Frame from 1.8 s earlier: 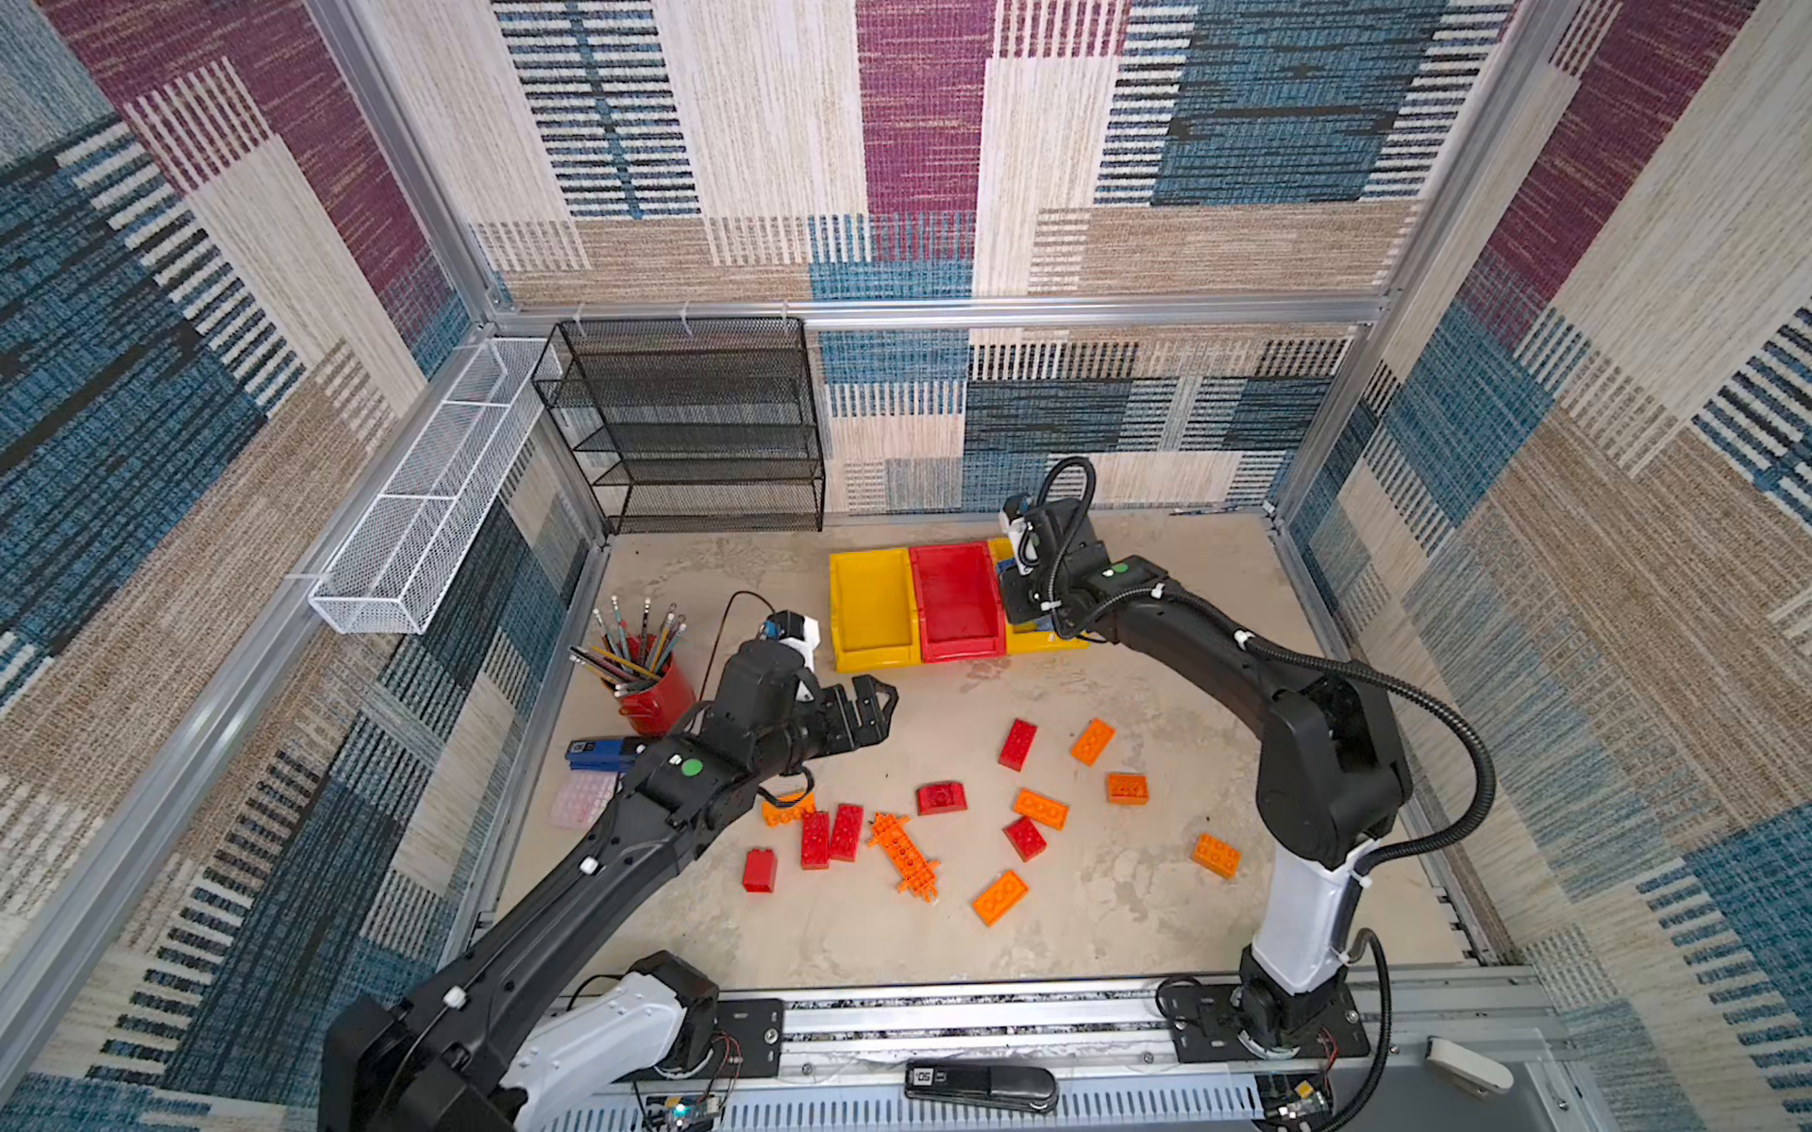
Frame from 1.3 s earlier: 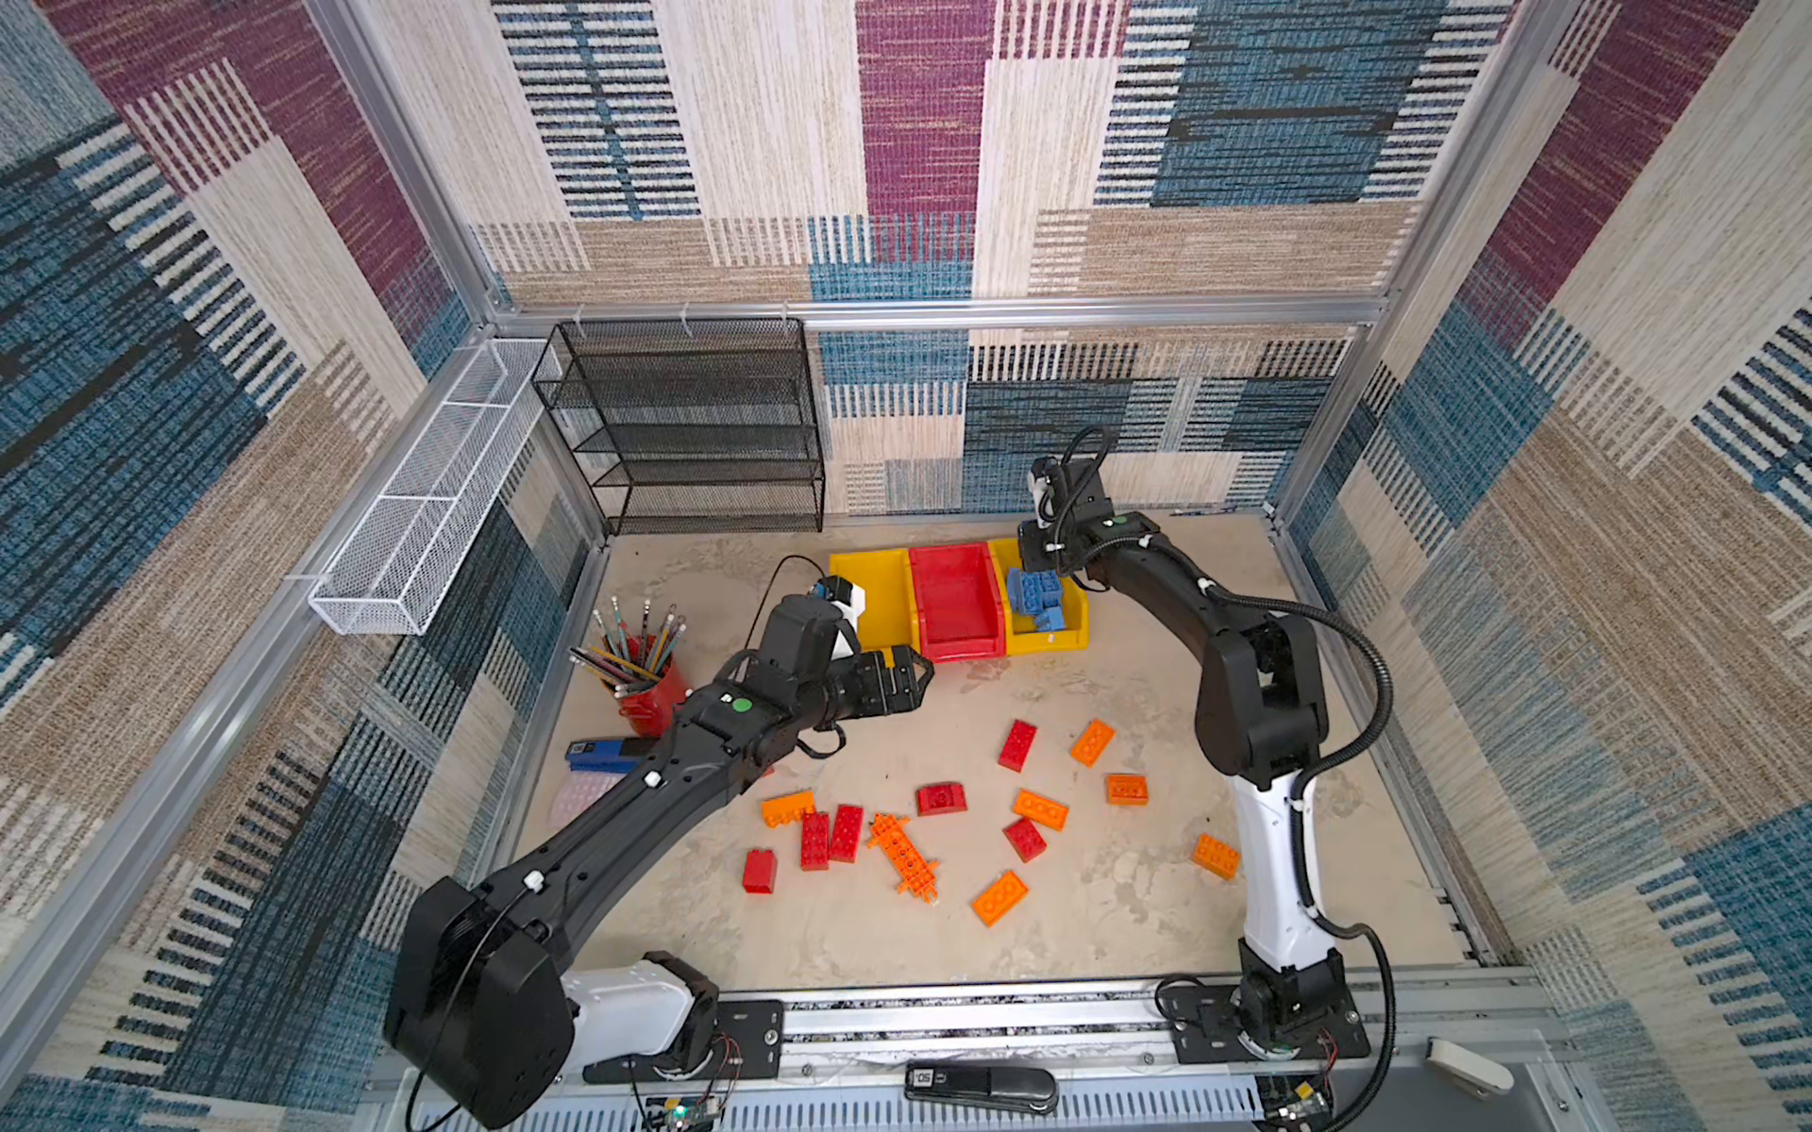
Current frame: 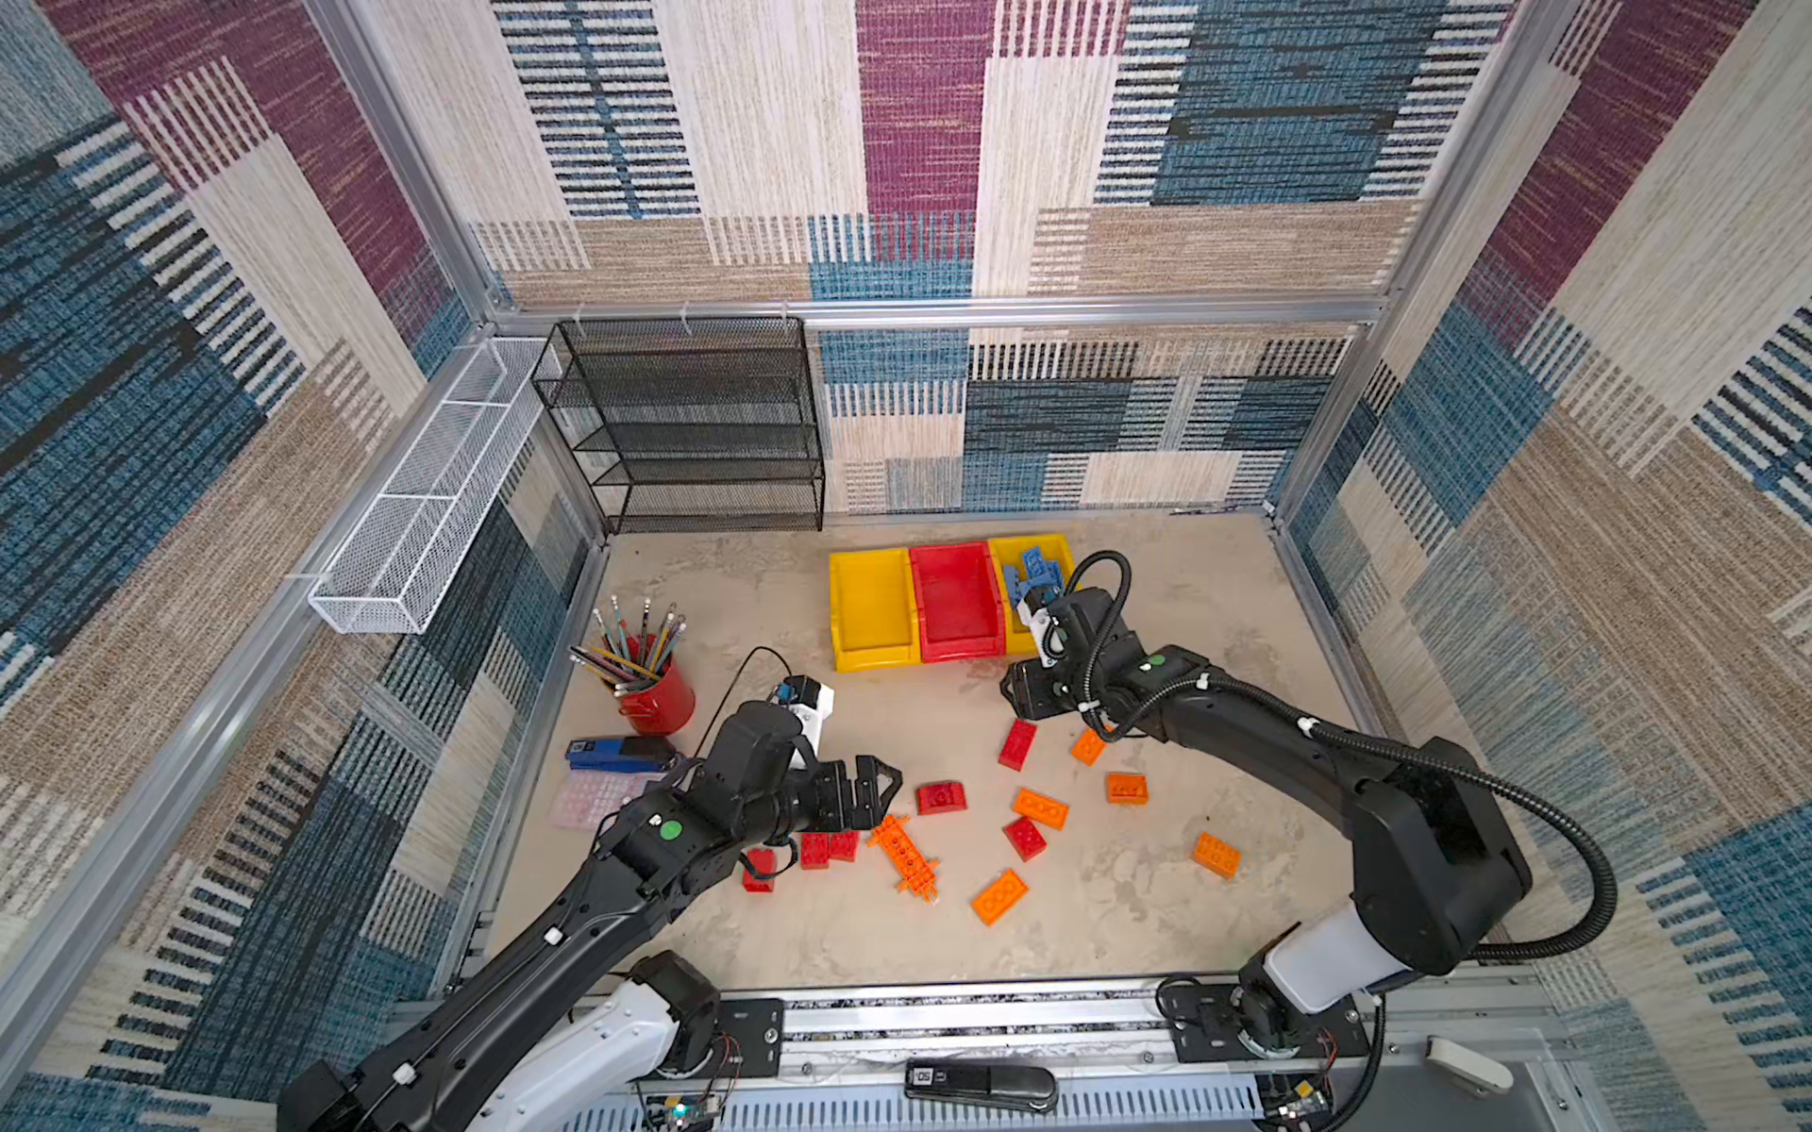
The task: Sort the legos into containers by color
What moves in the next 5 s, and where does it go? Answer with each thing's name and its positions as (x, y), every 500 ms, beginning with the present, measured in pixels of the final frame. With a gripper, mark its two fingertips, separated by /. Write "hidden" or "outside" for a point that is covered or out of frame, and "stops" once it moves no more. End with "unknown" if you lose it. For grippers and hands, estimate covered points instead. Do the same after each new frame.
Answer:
robot's left gripper: (831, 781)/(899, 778) (835, 796)/(904, 793) (872, 771)/(941, 781) (937, 753)/(994, 773) (994, 740)/(1036, 760) (996, 745)/(1035, 764) (1002, 751)/(1025, 763) (1001, 746)/(1029, 760) (982, 728)/(1004, 739) (893, 628)/(916, 633) (861, 588)/(882, 589)
robot's right gripper: (1002, 688)/(1040, 679) (1012, 714)/(1050, 707) (1007, 707)/(1062, 700) (1100, 656)/(1169, 670) (1121, 626)/(1187, 646) (1119, 622)/(1185, 641) (1119, 623)/(1184, 640) (1119, 623)/(1184, 639) (1111, 624)/(1174, 638) (1060, 612)/(1118, 613) (1021, 613)/(1077, 607)

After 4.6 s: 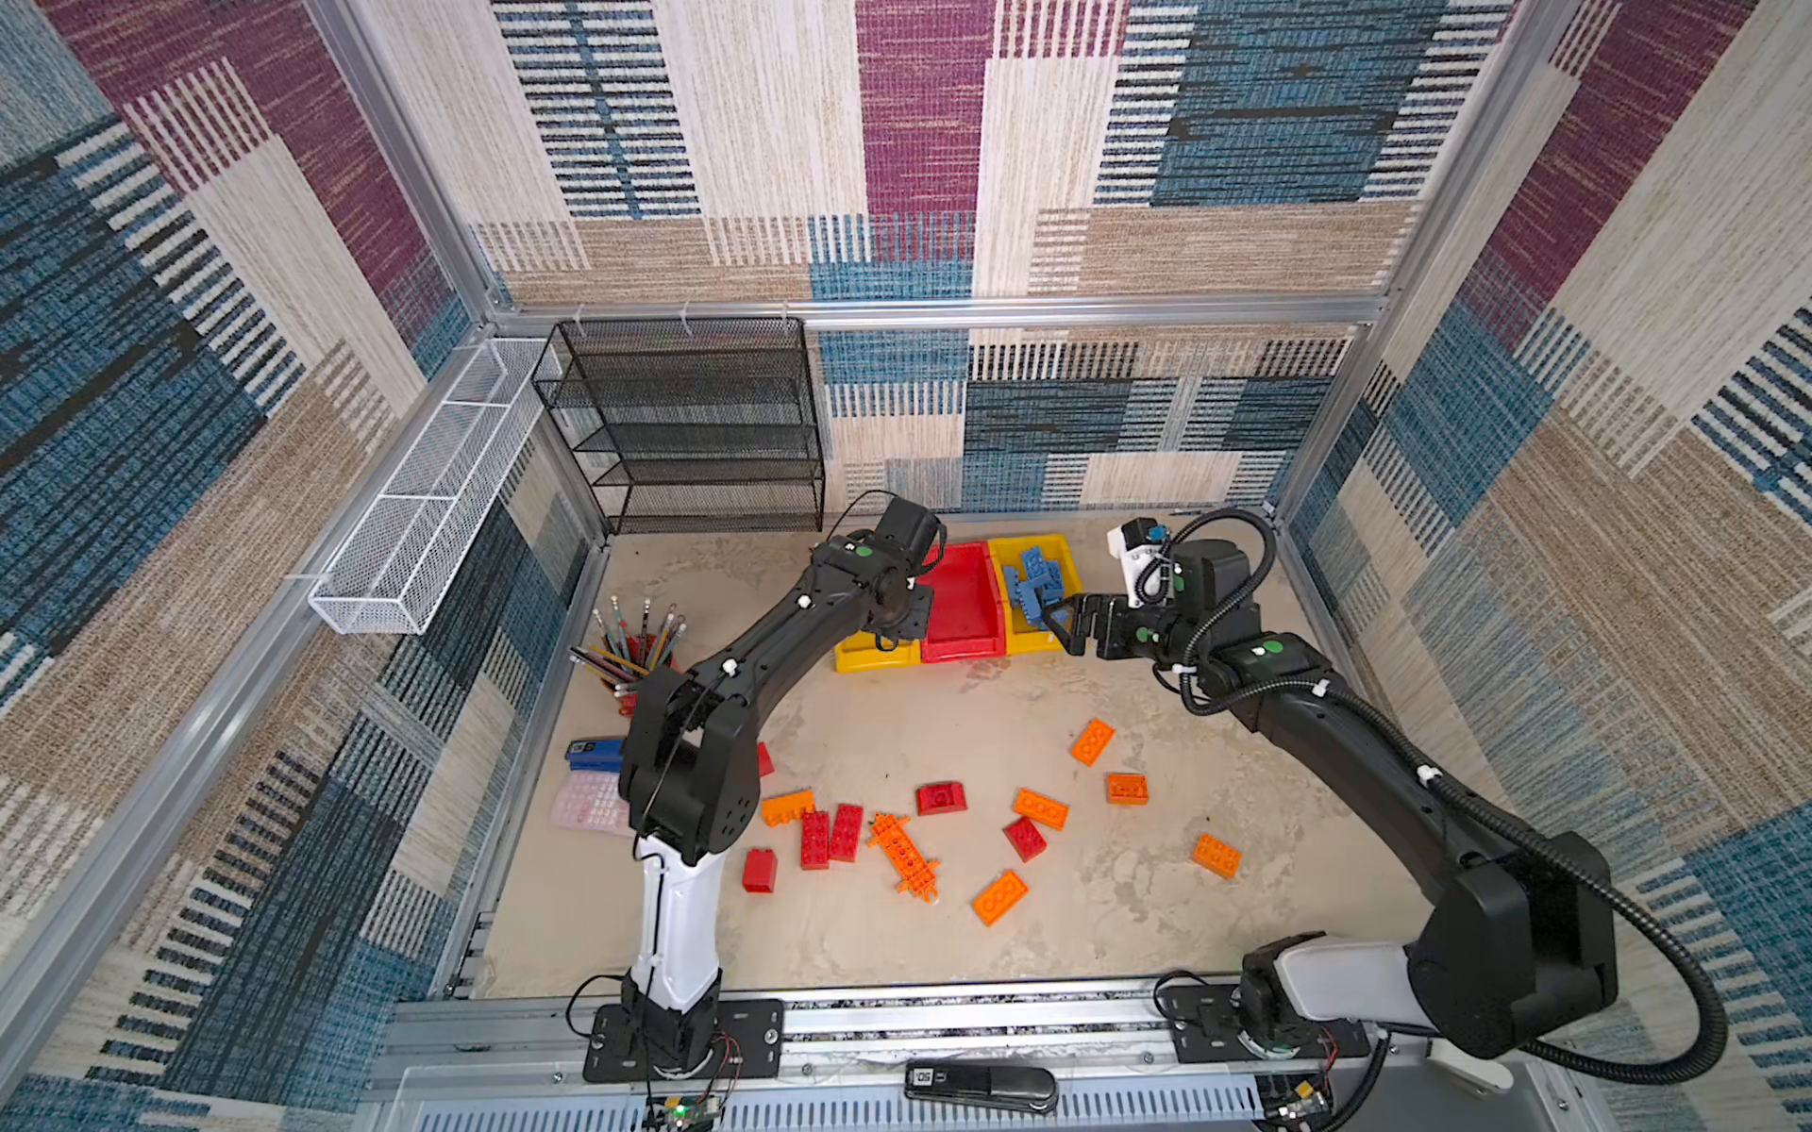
red arched lego piece: (940, 798) (940, 798) (940, 798) (940, 798) (940, 798) hidden hidden hidden hidden (866, 614) (860, 610)
robot's left gripper: (887, 616)/(910, 620) (860, 591)/(881, 592) (852, 600)/(898, 602) (879, 662)/(928, 673) (900, 772)/(943, 799) (930, 770)/(964, 802) (932, 784)/(957, 810) (928, 775)/(946, 791) (883, 640)/(905, 649) (860, 596)/(880, 601) (852, 589)/(893, 597)
robot's right gripper: (1042, 613)/(1099, 611) (1020, 610)/(1077, 604) (1018, 617)/(1076, 604) (1028, 637)/(1086, 625) (1046, 662)/(1104, 650) (1047, 672)/(1104, 662) (1042, 667)/(1097, 657) (1047, 661)/(1105, 650) (1033, 644)/(1090, 635) (975, 625)/(1031, 614) (986, 629)/(1046, 617)

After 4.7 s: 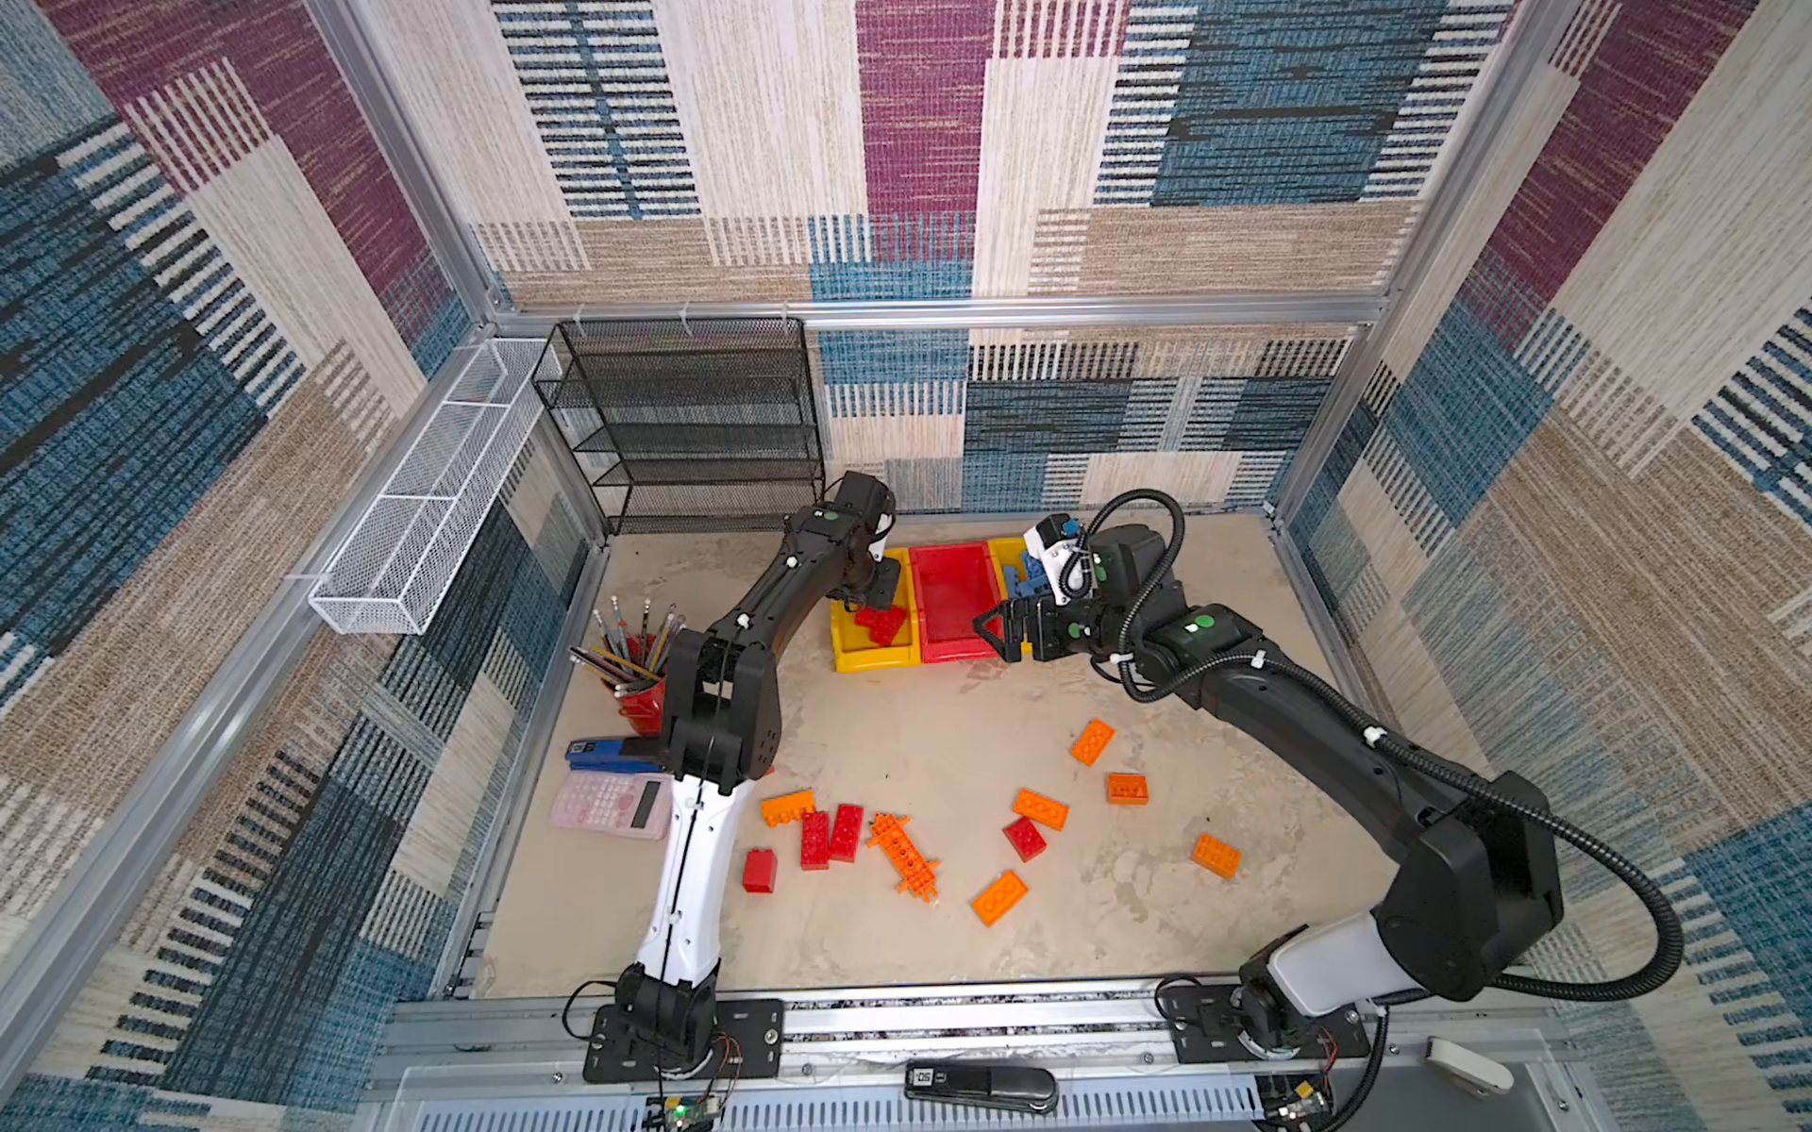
small red lego brick: hidden (753, 761) (753, 761) hidden hidden hidden hidden hidden hidden hidden (889, 600)
robot's left gripper: (858, 590)/(891, 597) (841, 605)/(884, 611) (753, 738)/(799, 729) (773, 765)/(818, 755) (754, 765)/(803, 754) (734, 769)/(780, 752) (726, 768)/(768, 750) (744, 763)/(773, 750) (787, 657)/(818, 648) (847, 585)/(875, 579) (857, 586)/(902, 578)
robot's right gripper: (975, 624)/(1031, 612) (998, 652)/(1058, 639) (971, 692)/(1029, 672) (975, 707)/(1035, 684) (984, 707)/(1045, 686) (983, 705)/(1045, 683) (974, 699)/(1036, 677) (976, 694)/(1040, 672) (982, 690)/(1046, 668) (977, 668)/(1041, 648) (973, 655)/(1036, 635)

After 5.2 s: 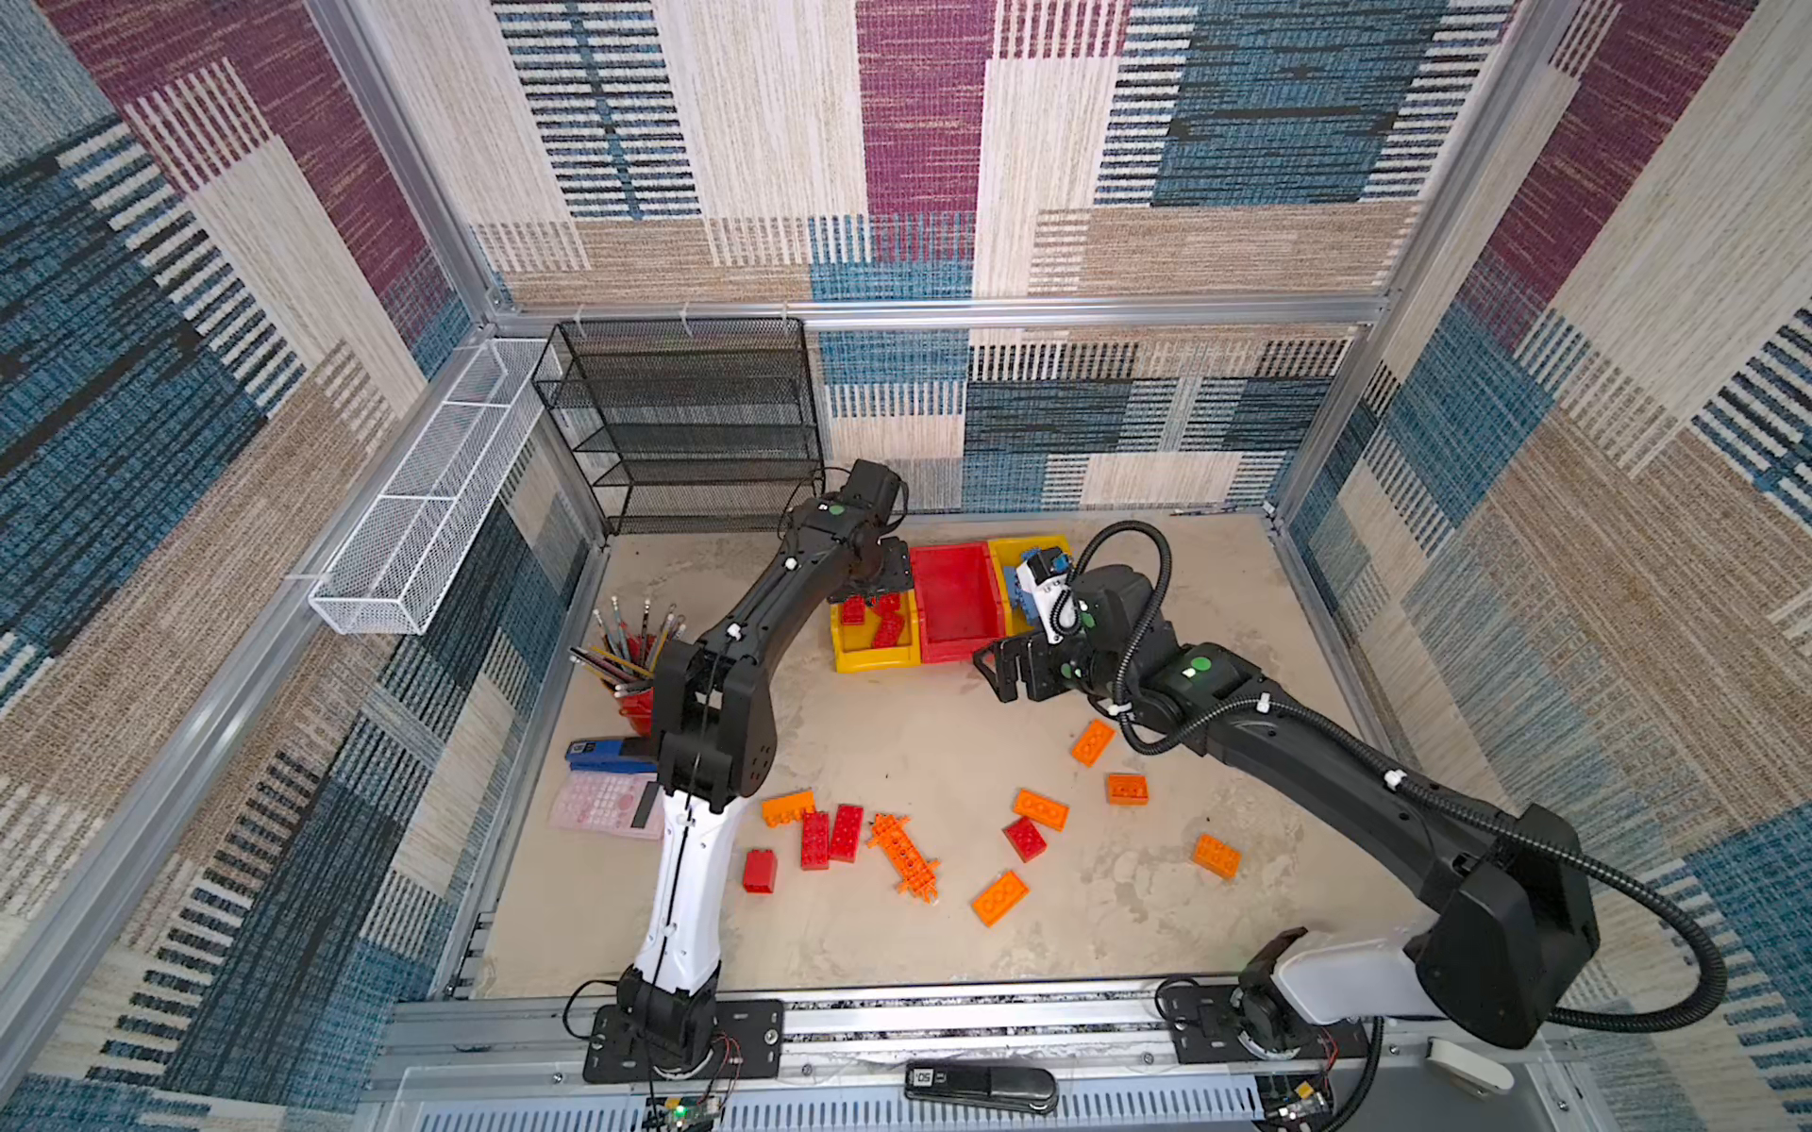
small red lego brick: (759, 869) (759, 869) (759, 869) (759, 869) hidden hidden hidden hidden hidden hidden (858, 637)
robot's left gripper: (854, 588)/(902, 579) (789, 694)/(844, 684) (772, 780)/(829, 768) (724, 844)/(782, 823) (726, 886)/(776, 863) (752, 875)/(794, 858) (763, 866)/(797, 853) (779, 843)/(805, 834) (819, 703)/(844, 699) (869, 599)/(891, 597) (851, 599)/(902, 594)
robot's right gripper: (974, 658)/(1037, 638) (952, 701)/(1010, 674) (950, 712)/(1009, 684) (955, 713)/(1014, 685) (956, 719)/(1015, 689) (956, 717)/(1015, 688) (954, 715)/(1013, 687) (957, 713)/(1017, 685) (967, 695)/(1030, 668) (971, 679)/(1036, 653) (969, 668)/(1034, 643)

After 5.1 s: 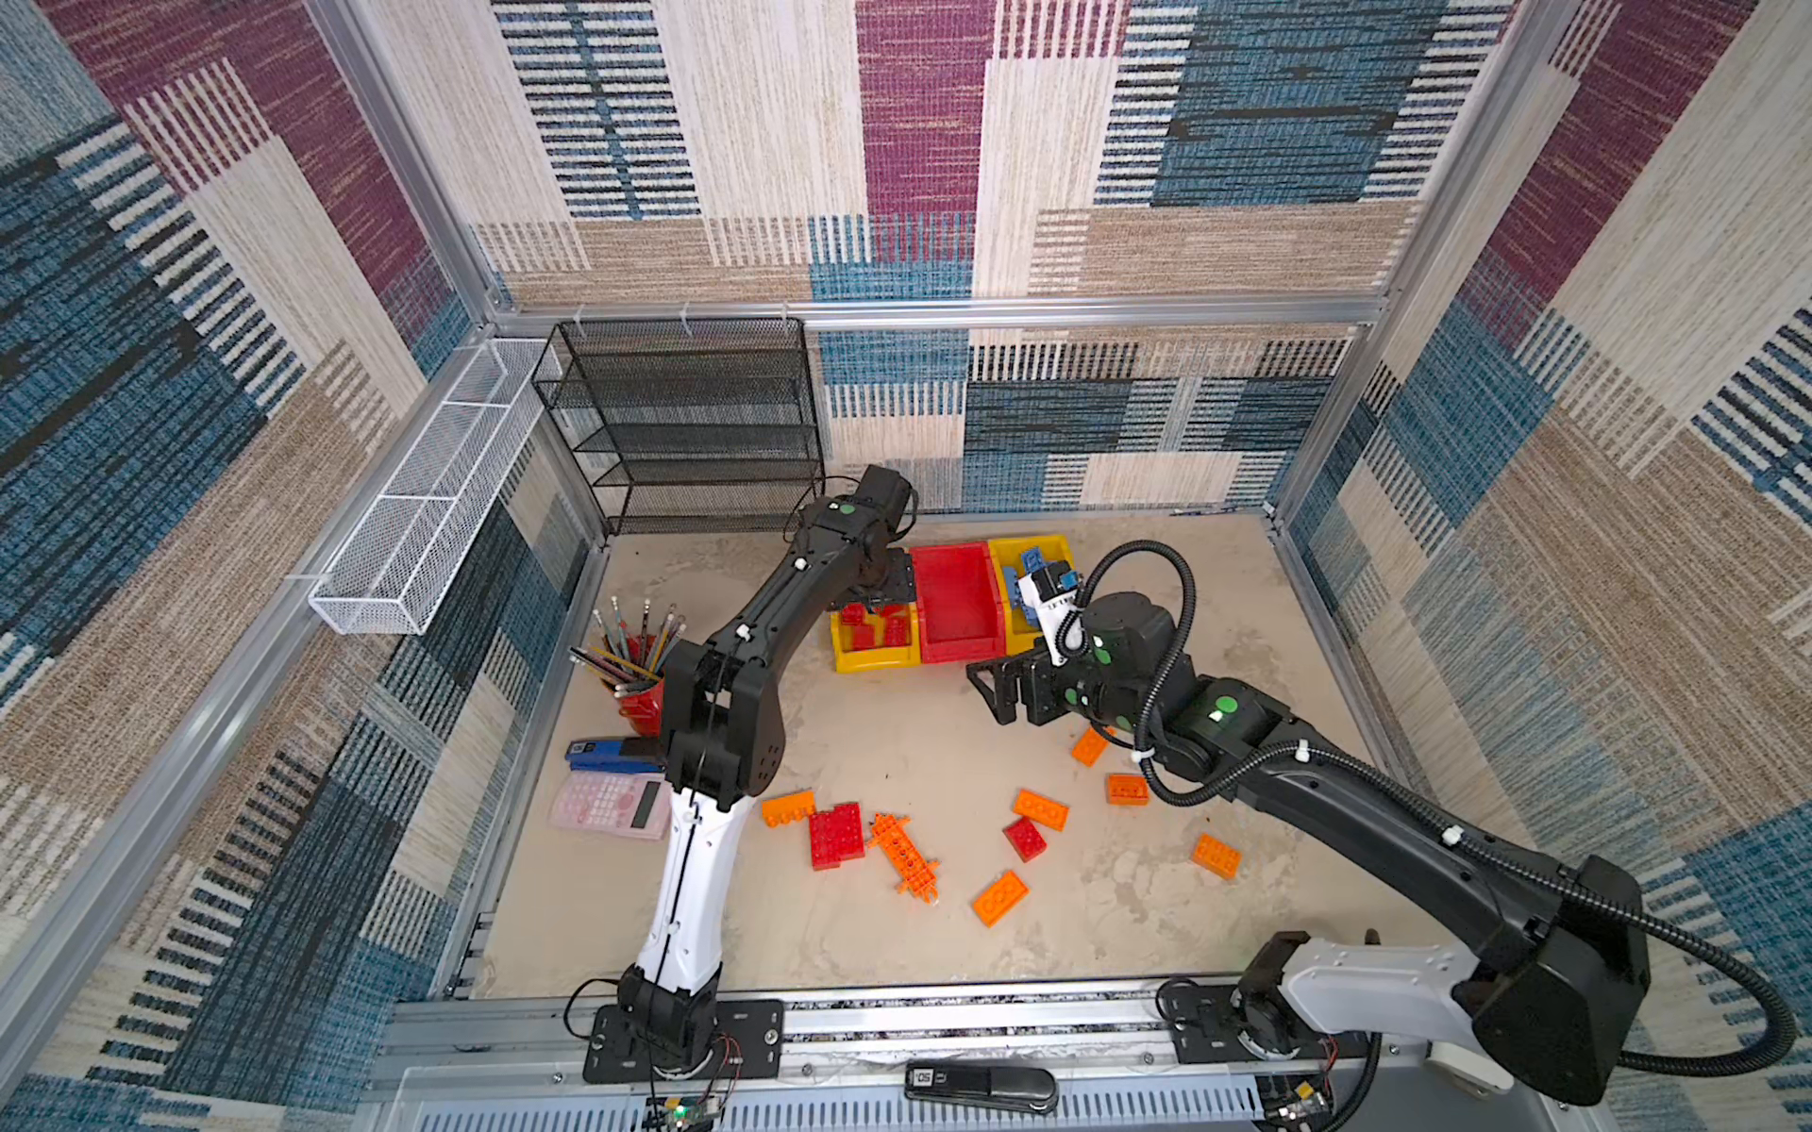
long red lego brick: (824, 841) (824, 841) (824, 841) hidden hidden hidden hidden hidden hidden hidden (864, 606)
robot's left gripper: (849, 599)/(901, 592) (815, 667)/(873, 656) (796, 810)/(856, 799) (787, 864)/(844, 852) (793, 869)/(848, 858) (790, 849)/(836, 840) (803, 841)/(829, 837) (806, 800)/(833, 794) (831, 663)/(857, 659) (865, 576)/(887, 573) (853, 585)/(897, 578)
robot's right gripper: (969, 670)/(1033, 645) (964, 684)/(1023, 658) (961, 708)/(1018, 682) (962, 710)/(1019, 684) (959, 710)/(1017, 685) (958, 704)/(1017, 679) (950, 704)/(1009, 681) (947, 698)/(1007, 672) (954, 673)/(1016, 645) (964, 650)/(1030, 626) (968, 640)/(1032, 617)

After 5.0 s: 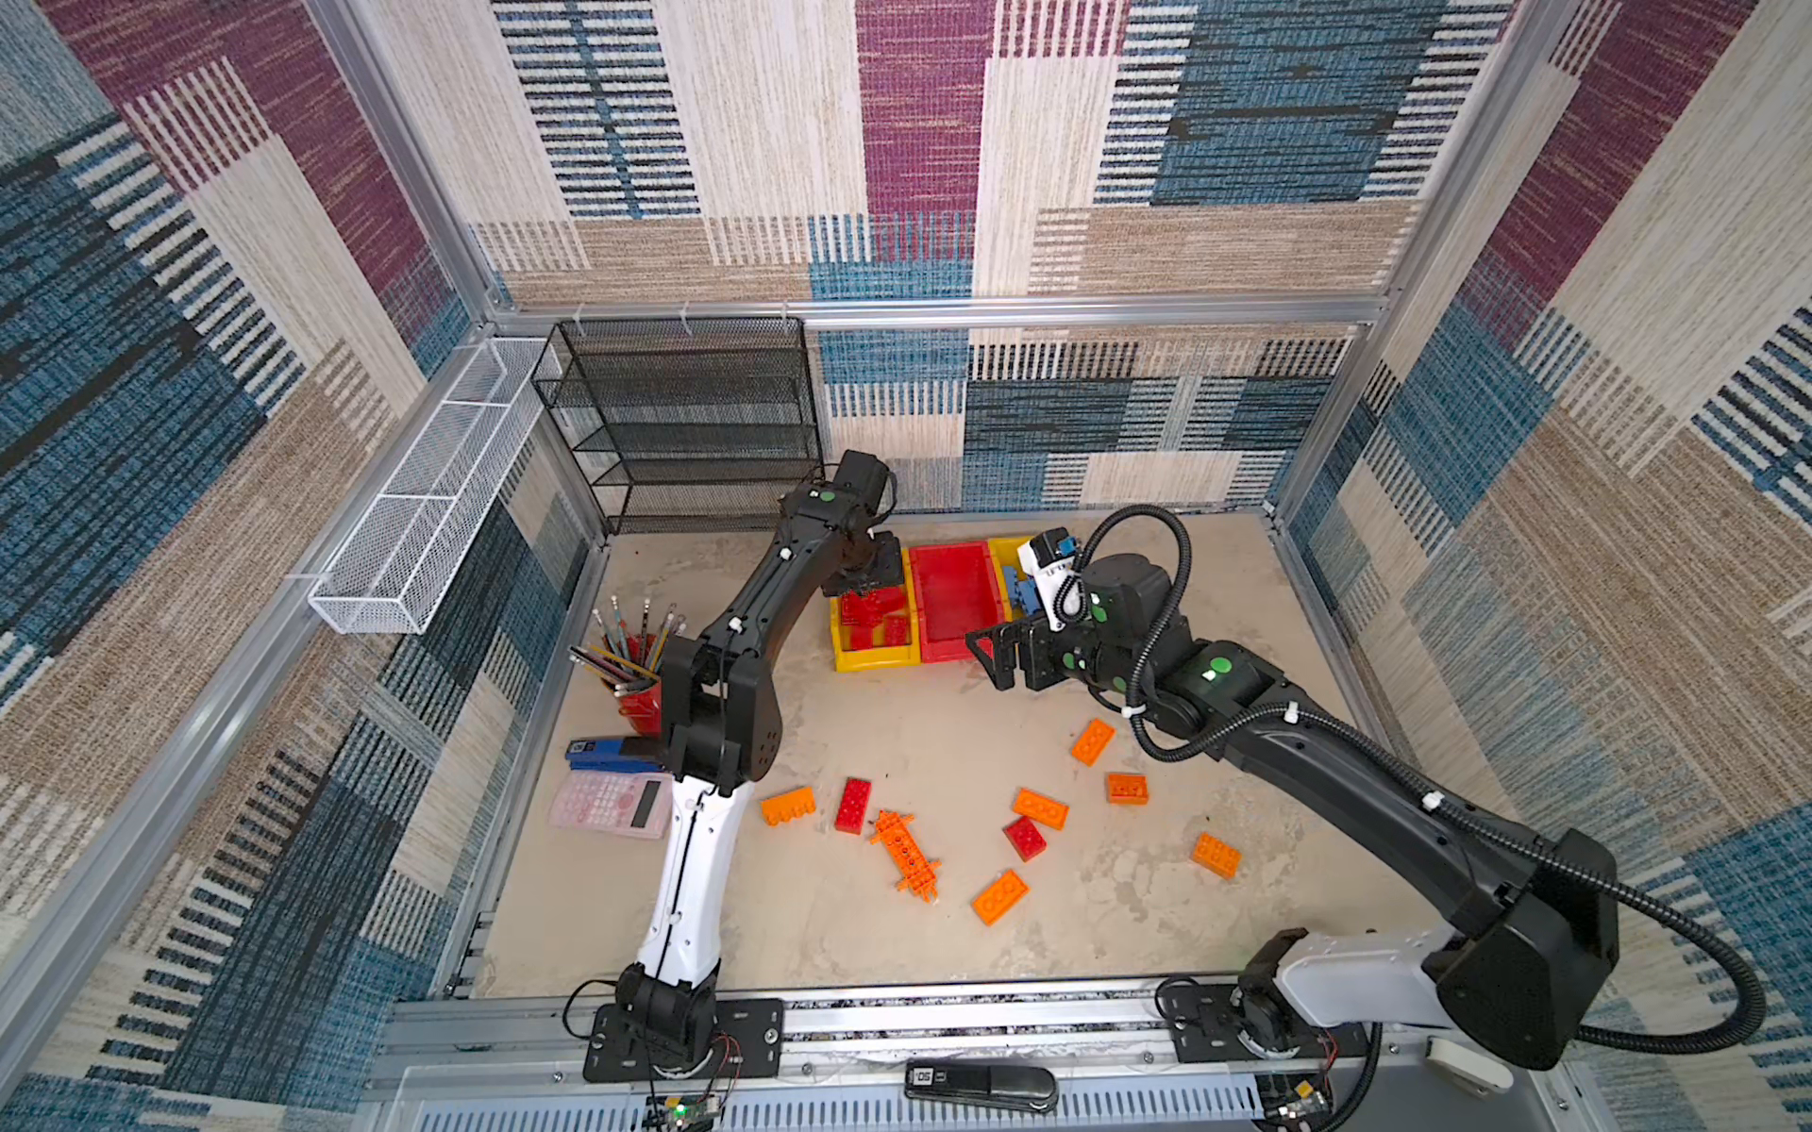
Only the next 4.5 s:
long red lego brick: (852, 807) (852, 807) (852, 807) (852, 804) (852, 790) (871, 681) (885, 612) (882, 614) hidden (880, 620)
robot's left gripper: (853, 585)/(897, 578) (825, 694)/(877, 687) (822, 782)/(872, 781) (835, 801)/(874, 802) (838, 803)/(862, 804) (858, 671)/(882, 674) (872, 586)/(894, 587) (865, 591)/(906, 592) (875, 679)/(921, 682) (955, 814)/(1007, 819)
robot's right gripper: (968, 640)/(1032, 617) (959, 698)/(1016, 671) (961, 720)/(1017, 694) (960, 715)/(1018, 691) (961, 713)/(1020, 689) (965, 696)/(1026, 669) (980, 669)/(1047, 644) (974, 664)/(1041, 641) (1019, 684)/(1087, 673) (1067, 704)/(1138, 703)

